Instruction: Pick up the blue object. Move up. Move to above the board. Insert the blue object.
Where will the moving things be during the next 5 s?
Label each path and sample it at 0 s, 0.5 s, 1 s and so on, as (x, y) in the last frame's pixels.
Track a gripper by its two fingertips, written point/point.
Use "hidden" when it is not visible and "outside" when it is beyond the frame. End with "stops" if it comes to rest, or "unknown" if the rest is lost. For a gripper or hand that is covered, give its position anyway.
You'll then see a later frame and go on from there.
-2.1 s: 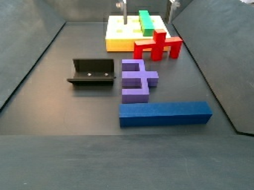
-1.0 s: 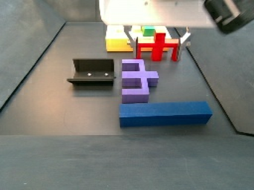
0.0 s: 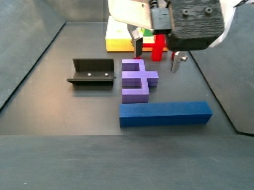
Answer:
gripper: (138, 55)/(172, 68) (140, 53)/(167, 71) (141, 56)/(158, 77) (145, 64)/(157, 87) (150, 79)/(159, 105) (158, 83)/(165, 110) (160, 91)/(168, 117) (163, 97)/(170, 124) (165, 105)/(168, 118) (165, 106)/(169, 118) (168, 105)/(173, 117)

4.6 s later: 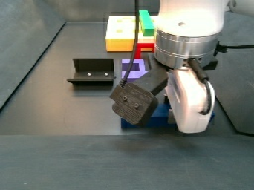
long blue bar: (167, 115) (169, 114) (171, 108) (179, 70) (190, 11) hidden hidden hidden hidden hidden hidden
gripper: (166, 107)/(170, 119) (169, 106)/(174, 118) (166, 104)/(171, 117) (179, 69)/(185, 81) outside outside outside outside outside outside outside

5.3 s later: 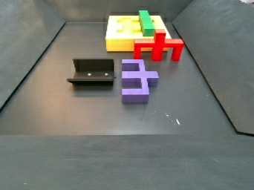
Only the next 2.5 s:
long blue bar: hidden (128, 0) (124, 6) (125, 15) (127, 19) (128, 22)
gripper: outside outside outside (118, 12)/(127, 12) (121, 16)/(130, 17) (122, 19)/(131, 19)

